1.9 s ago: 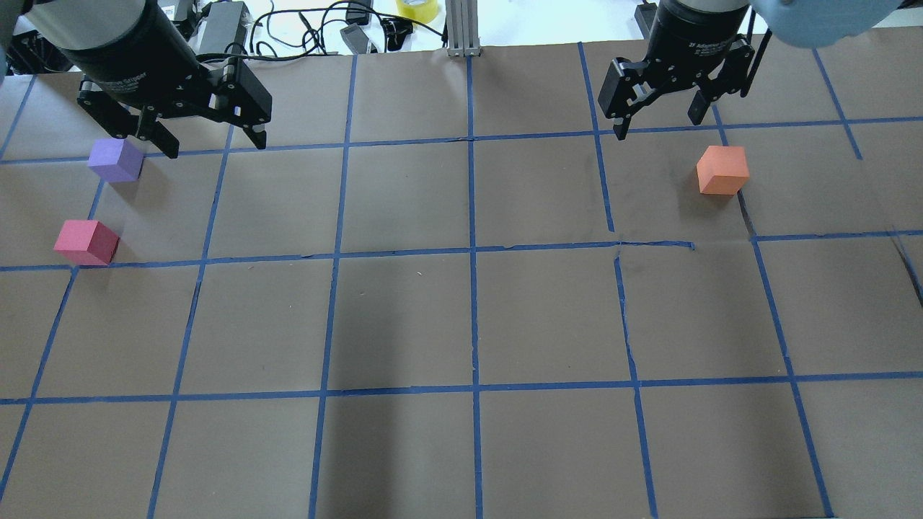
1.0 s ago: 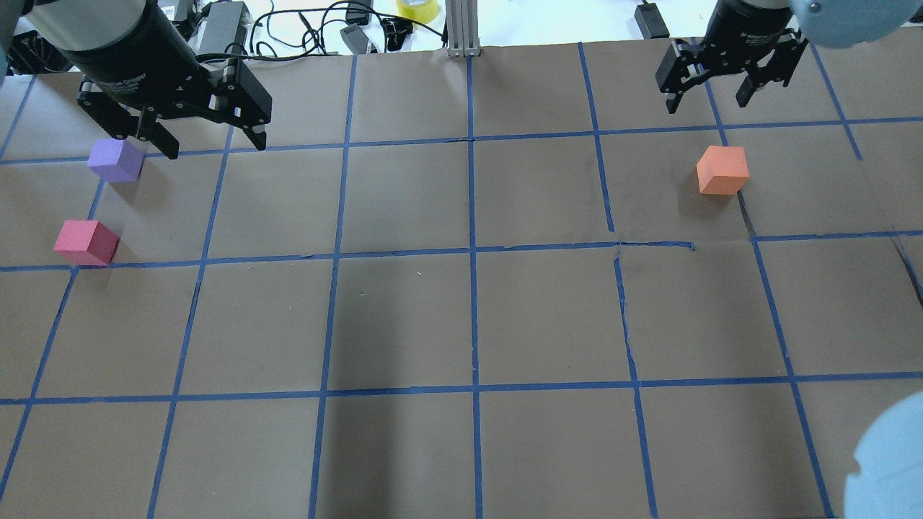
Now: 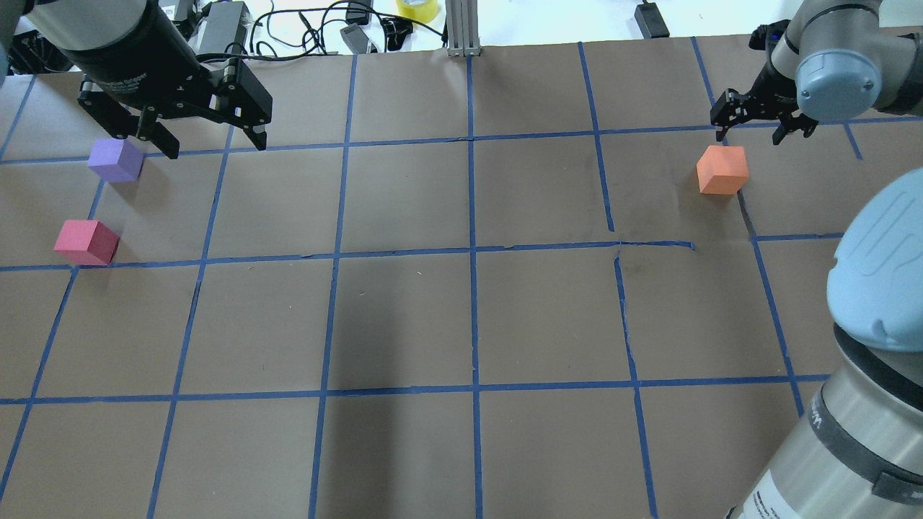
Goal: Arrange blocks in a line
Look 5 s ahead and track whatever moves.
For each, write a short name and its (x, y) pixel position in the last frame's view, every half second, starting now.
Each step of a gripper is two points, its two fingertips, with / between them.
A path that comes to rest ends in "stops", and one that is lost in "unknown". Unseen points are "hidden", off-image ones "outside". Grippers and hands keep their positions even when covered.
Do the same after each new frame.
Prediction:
orange block: (723, 170) (723, 170) (723, 170) (703, 164) (665, 151) (537, 163) (465, 185) (453, 190) stops
robot's right gripper: (723, 136)/(775, 140) (712, 141)/(763, 144) (702, 155)/(751, 158) (703, 169)/(738, 171) (653, 153)/(683, 149) (519, 163)/(549, 158) (447, 186)/(477, 184) (438, 190)/(467, 188) (440, 195)/(469, 193) (440, 196)/(470, 195) (430, 185)/(477, 186)

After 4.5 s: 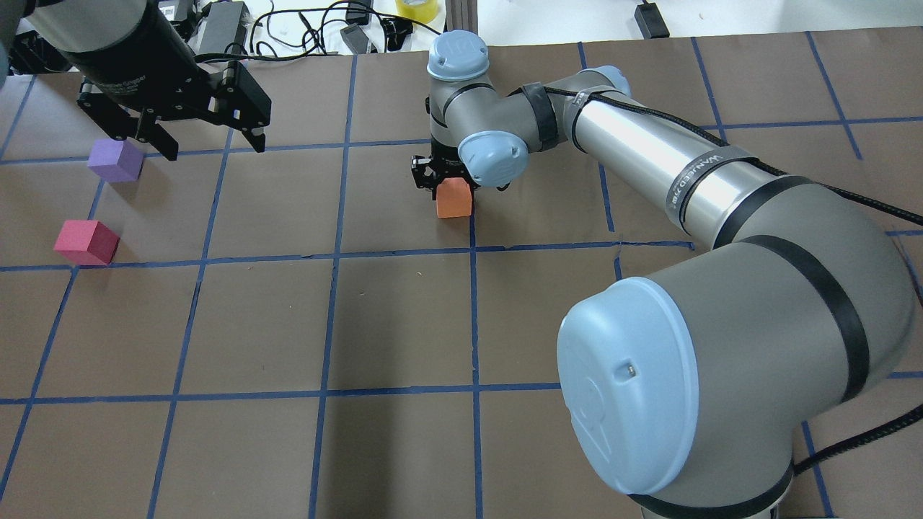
orange block: (454, 195) (451, 193) (451, 193) (451, 193) (451, 193) (451, 193) (451, 193) (452, 193) (453, 194) (380, 181) (283, 164)
robot's left gripper: (180, 154)/(260, 146) (179, 155)/(258, 147) (209, 141)/(280, 129) (305, 140)/(365, 131) (387, 150)/(440, 142) (413, 170)/(463, 164) (421, 177)/(469, 168) (425, 188)/(472, 180) (429, 193)/(472, 186) (435, 185)/(462, 181) (346, 150)/(375, 146)
robot's right gripper: (438, 195)/(471, 195) (430, 184)/(477, 185) (484, 147)/(538, 149) (581, 120)/(647, 117) (620, 156)/(697, 147) (646, 169)/(727, 155) stops

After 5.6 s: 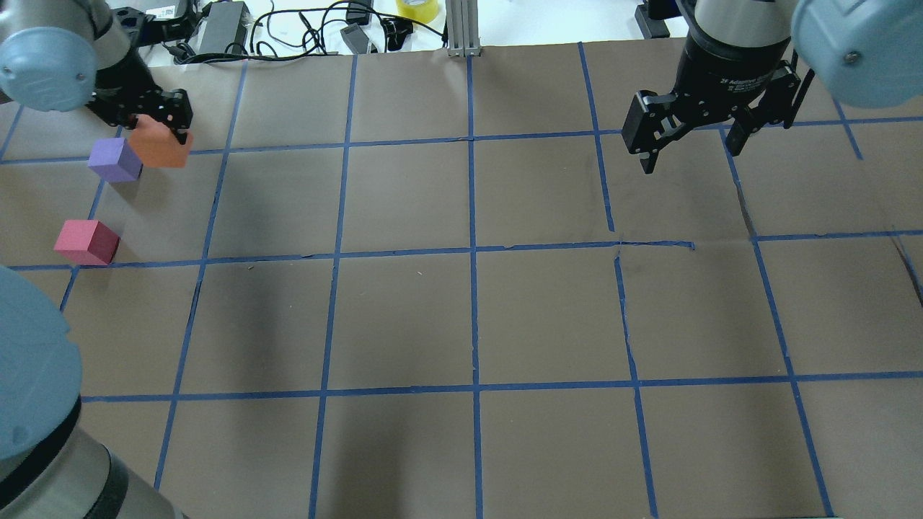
orange block: (159, 141) (134, 156) (109, 170) (84, 184) (91, 190) (99, 196) stops
robot's left gripper: (151, 139)/(182, 140) (65, 167)/(94, 170) (64, 174)/(92, 174) (76, 182)/(103, 182) (88, 191)/(114, 191) (94, 196)/(119, 196) (95, 195)/(120, 195) (96, 195)/(121, 195) (95, 195)/(120, 195) (94, 195)/(120, 195) (78, 189)/(123, 189)

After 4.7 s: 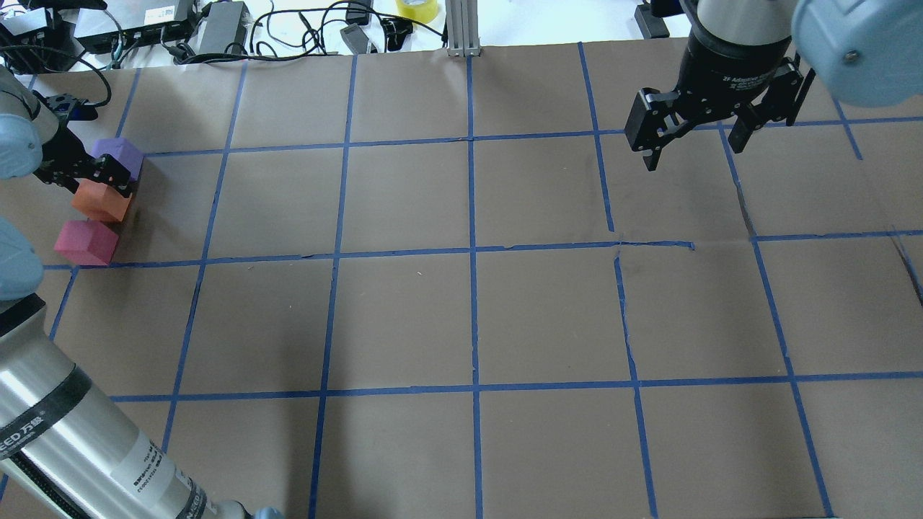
robot's left gripper: (86, 193)/(125, 194) (69, 181)/(115, 183) (22, 167)/(75, 169) outside/(35, 184) outside/(66, 151) (145, 135)/(219, 123) (203, 146)/(280, 135) (222, 152)/(296, 135) (236, 150)/(308, 134) (240, 156)/(312, 140) (240, 164)/(312, 149)
robot's right gripper: (652, 164)/(730, 148) (653, 164)/(731, 148) (644, 151)/(724, 139) (639, 148)/(718, 139) (641, 152)/(720, 142) stops

